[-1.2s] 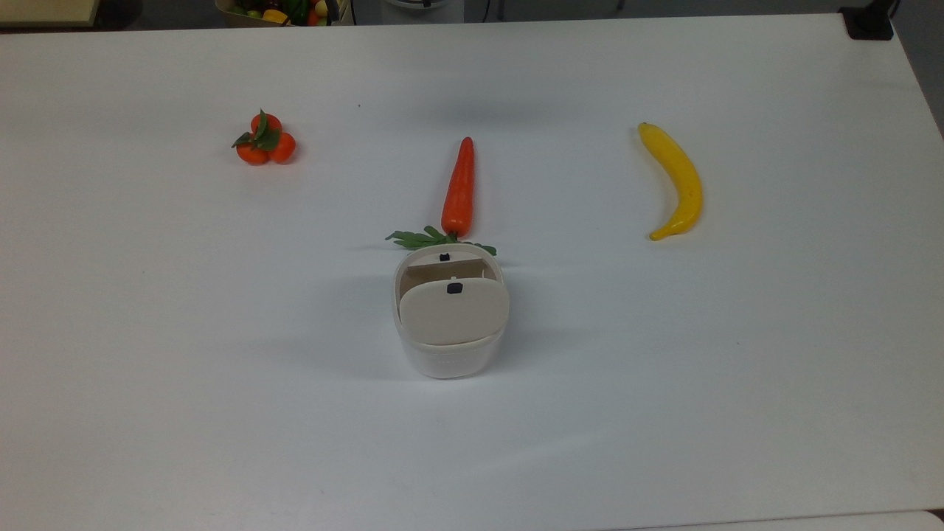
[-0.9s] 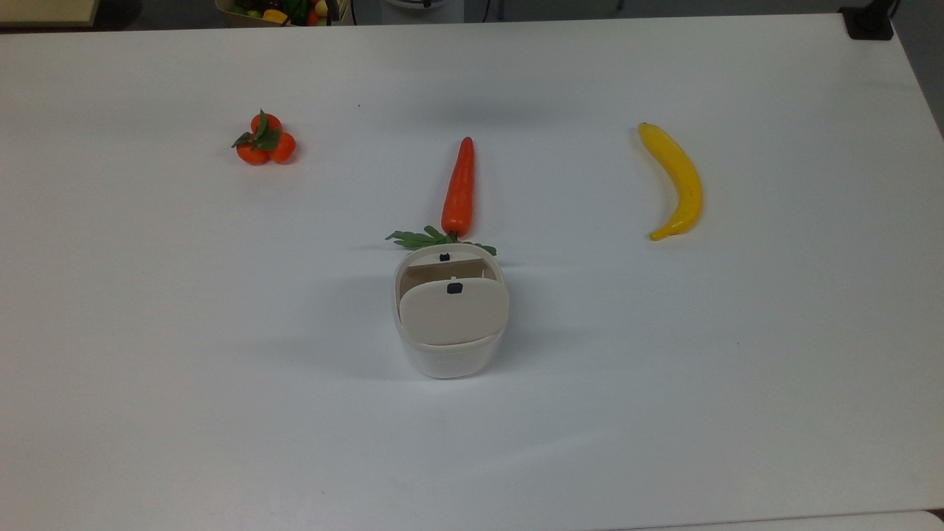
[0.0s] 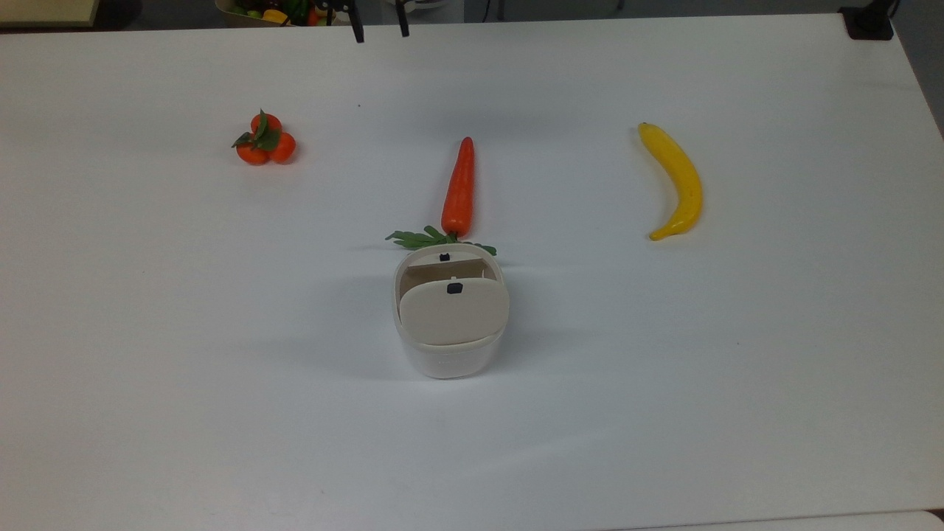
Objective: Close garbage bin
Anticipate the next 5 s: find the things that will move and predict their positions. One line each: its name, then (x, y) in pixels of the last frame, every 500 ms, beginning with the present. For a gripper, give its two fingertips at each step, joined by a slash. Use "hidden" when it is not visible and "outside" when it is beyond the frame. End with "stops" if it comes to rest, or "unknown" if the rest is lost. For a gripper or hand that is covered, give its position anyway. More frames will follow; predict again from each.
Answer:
gripper: (362, 40)/(406, 34) (384, 53)/(385, 53) (385, 104)/(385, 104) (379, 175)/(380, 175) (425, 265)/(426, 265) (461, 312)/(462, 312) (457, 317)/(458, 317) (449, 294)/(450, 294) (448, 267)/(449, 267) stops

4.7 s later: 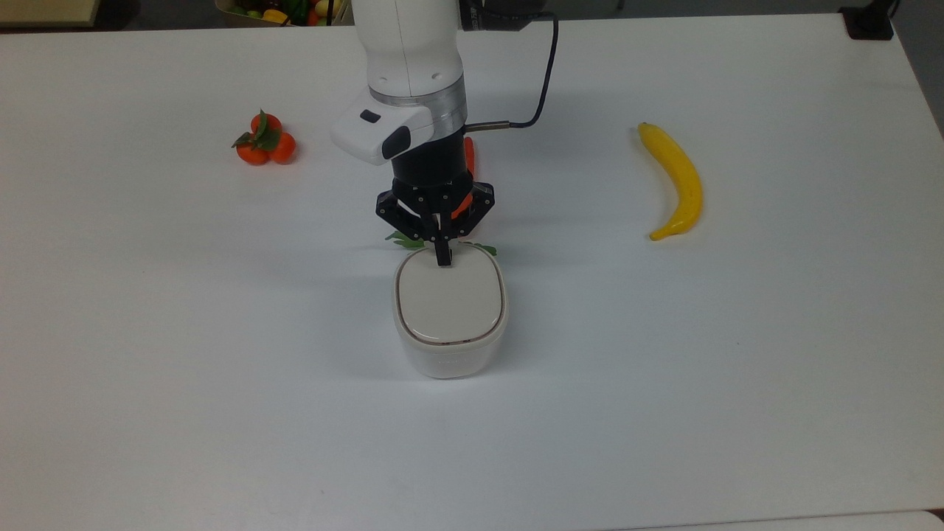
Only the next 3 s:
gripper: (448, 265)/(448, 265) (447, 267)/(447, 267) (447, 267)/(448, 267) (444, 264)/(444, 264) (423, 189)/(447, 187) (381, 70)/(463, 67) (418, 8)/(502, 8)

